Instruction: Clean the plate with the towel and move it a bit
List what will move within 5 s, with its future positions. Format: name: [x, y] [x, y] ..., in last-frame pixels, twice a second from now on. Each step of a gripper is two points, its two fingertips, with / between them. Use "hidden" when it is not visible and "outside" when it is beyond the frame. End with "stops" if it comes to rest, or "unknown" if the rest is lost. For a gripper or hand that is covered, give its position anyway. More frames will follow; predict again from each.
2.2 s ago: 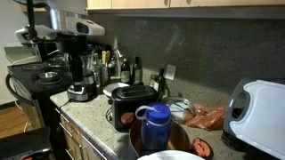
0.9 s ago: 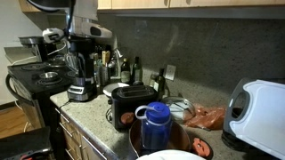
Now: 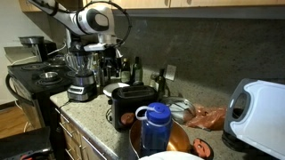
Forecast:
white towel: hidden hidden hidden hidden hidden [118, 75] [113, 79] [111, 87] [112, 90] stops
gripper: [117, 77]/[106, 76] [124, 90]/[113, 92] [129, 97]/[119, 100] [129, 98]/[124, 99] [128, 89]/[128, 90] [122, 67]/[121, 67] [112, 64]/[111, 64] [112, 82]/[111, 82] [117, 90]/[116, 90] [114, 86]/[114, 85] [110, 90]/[109, 89]

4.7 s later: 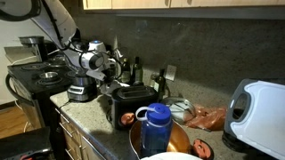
white towel: [110, 88] [110, 91] [111, 90] [114, 87] [122, 80] [137, 79] [147, 79] hidden hidden hidden hidden
gripper: [110, 85]/[109, 85] [113, 90]/[112, 90] [114, 87]/[114, 86] [112, 88]/[112, 88] [127, 75]/[126, 75] [143, 66]/[143, 66] [143, 76]/[143, 76] [140, 84]/[137, 84] [136, 74]/[130, 73] [127, 74]/[121, 70] [118, 91]/[113, 84]

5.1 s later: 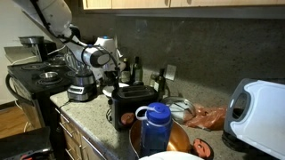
gripper: [117, 93]/[113, 86] [114, 99]/[110, 92] [114, 99]/[111, 94] [116, 97]/[115, 95] [117, 97]/[115, 95] [117, 99]/[114, 95] [115, 99]/[111, 91] [114, 97]/[111, 89] [114, 97]/[111, 88] [113, 96]/[109, 88] [113, 97]/[108, 88]

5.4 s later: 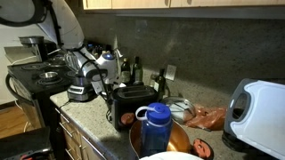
gripper: [112, 99]/[107, 90] [116, 99]/[111, 91] [120, 102]/[116, 93] [123, 99]/[120, 90] [123, 94]/[122, 91] [123, 93]/[122, 90] [122, 90]/[122, 88] [122, 87]/[121, 86] [123, 86]/[123, 85] [127, 86]/[126, 84] [131, 82]/[130, 81]

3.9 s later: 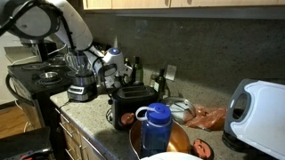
gripper: [123, 86]/[122, 85] [126, 86]/[125, 85] [131, 83]/[130, 82] [131, 81]/[130, 80] [130, 76]/[130, 75] [132, 74]/[131, 74] [132, 78]/[131, 77] [129, 82]/[128, 81] [125, 88]/[125, 87] stops

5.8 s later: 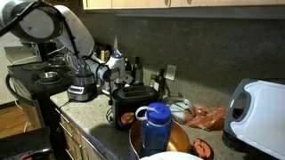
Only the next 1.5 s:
gripper: [124, 100]/[121, 92] [123, 98]/[120, 91] [122, 89]/[118, 84] [121, 85]/[116, 80]

